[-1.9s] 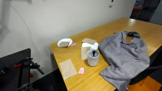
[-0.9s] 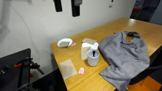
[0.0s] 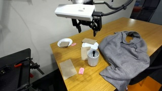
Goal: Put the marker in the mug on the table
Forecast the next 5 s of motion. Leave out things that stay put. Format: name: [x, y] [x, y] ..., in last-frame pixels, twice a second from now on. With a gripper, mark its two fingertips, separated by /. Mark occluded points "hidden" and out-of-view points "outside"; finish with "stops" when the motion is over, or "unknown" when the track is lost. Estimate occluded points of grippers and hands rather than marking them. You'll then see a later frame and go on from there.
gripper: [95, 35]/[81, 32] [97, 44]/[84, 40] [98, 46]/[85, 42] [97, 47]/[84, 43] [96, 48]/[87, 45] [95, 50]/[88, 49] [95, 51]/[89, 51] [96, 51]/[91, 50] [96, 51]/[91, 50] [96, 51]/[91, 50] [96, 53]/[91, 52]

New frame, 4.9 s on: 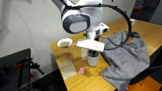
white marker with black cap: [93, 58] [93, 58] [93, 58] [93, 58] [93, 58] [93, 58] [93, 58] [93, 56] [93, 51] [92, 47] [89, 48]
gripper: [95, 53]/[91, 52] [95, 54]/[91, 52] [94, 55]/[89, 54] [94, 56]/[90, 55] [95, 55]/[90, 55] [95, 55]/[91, 54] [94, 54]/[92, 54] [95, 53]/[93, 53] [94, 47]/[92, 47] [94, 38]/[91, 38] [93, 30]/[90, 30]

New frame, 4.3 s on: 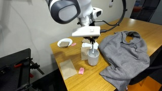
white marker with black cap: [93, 47] [90, 48] [88, 49] [85, 52] [82, 63] [80, 72] [84, 77] [86, 81] [86, 84] stops
gripper: [94, 42]/[92, 42] [93, 32]/[90, 32] [92, 33]/[90, 33] [89, 46]/[87, 44] [86, 57]/[84, 55] [86, 69]/[85, 66] [90, 75]/[88, 72] [90, 80]/[89, 77] [91, 83]/[89, 77] [95, 81]/[89, 69] [98, 70]/[91, 61]

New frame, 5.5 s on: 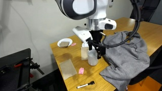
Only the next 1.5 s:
gripper: [99, 58]/[91, 50] [96, 46]/[88, 40] [93, 36]/[85, 32] [91, 33]/[83, 29]

